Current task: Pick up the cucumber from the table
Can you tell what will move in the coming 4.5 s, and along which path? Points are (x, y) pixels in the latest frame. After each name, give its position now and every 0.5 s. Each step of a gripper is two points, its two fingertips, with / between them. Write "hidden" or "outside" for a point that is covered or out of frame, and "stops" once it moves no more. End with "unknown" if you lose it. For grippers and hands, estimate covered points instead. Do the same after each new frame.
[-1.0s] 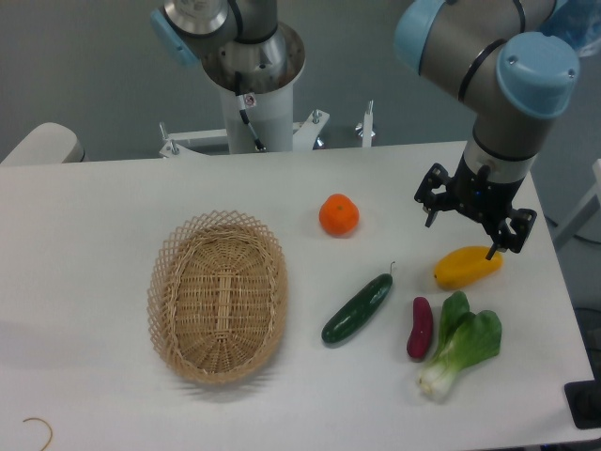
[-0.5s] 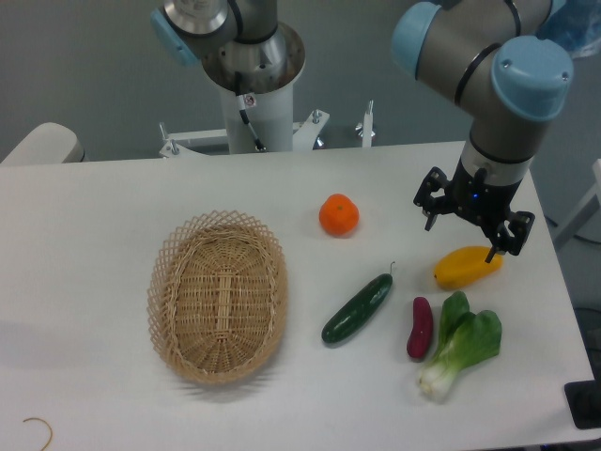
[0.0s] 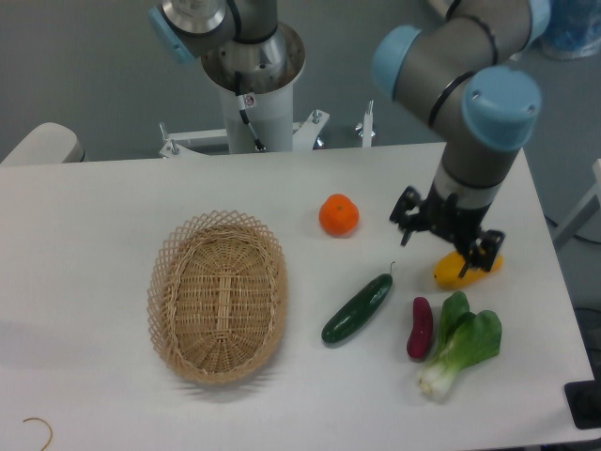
dark green cucumber: (358, 309) (358, 309) (358, 309) (358, 309) (358, 309) (355, 311) (369, 317) (393, 301) (417, 261) (439, 232)
gripper: (466, 263)/(413, 234) (412, 300)/(364, 274) (397, 293)/(355, 267) (394, 308)/(353, 283) (385, 308)/(344, 283) (370, 303)/(359, 297) (381, 306)/(372, 301) (414, 288)/(404, 282) (440, 249)/(430, 243) (464, 221)/(455, 214)

